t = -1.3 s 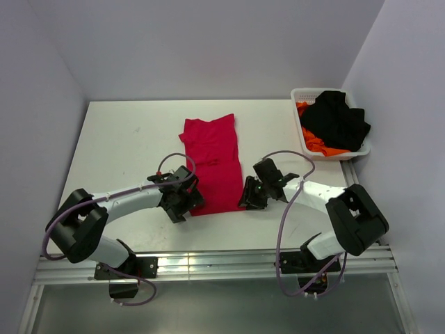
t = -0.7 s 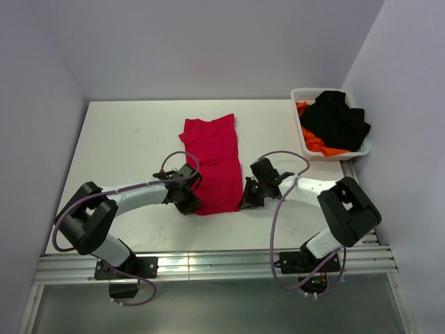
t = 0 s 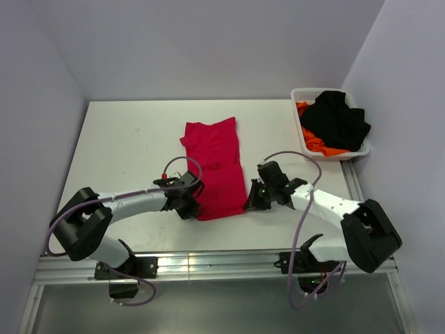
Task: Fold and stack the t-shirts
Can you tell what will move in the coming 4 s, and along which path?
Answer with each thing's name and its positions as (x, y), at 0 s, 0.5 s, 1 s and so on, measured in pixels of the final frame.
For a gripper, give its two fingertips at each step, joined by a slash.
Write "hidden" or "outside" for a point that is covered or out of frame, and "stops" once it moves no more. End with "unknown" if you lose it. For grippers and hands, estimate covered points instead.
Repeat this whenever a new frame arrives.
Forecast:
red t-shirt: (215, 170) (217, 180) (215, 176) (213, 167) (213, 165) (213, 165) (206, 156) (162, 136) (120, 124)
robot's left gripper: (197, 214)/(197, 214) (200, 222)/(200, 222) (194, 194)/(194, 194) (170, 132)/(188, 118) (166, 165)/(186, 153) (177, 166)/(194, 155) (196, 148)/(196, 148) (142, 119)/(142, 119) (84, 118)/(94, 100)
robot's right gripper: (245, 208)/(245, 208) (255, 213)/(255, 213) (249, 186)/(249, 186) (223, 124)/(243, 128) (251, 161)/(273, 166) (255, 164)/(278, 169) (263, 152)/(287, 160) (265, 150)/(288, 159) (261, 149)/(285, 156)

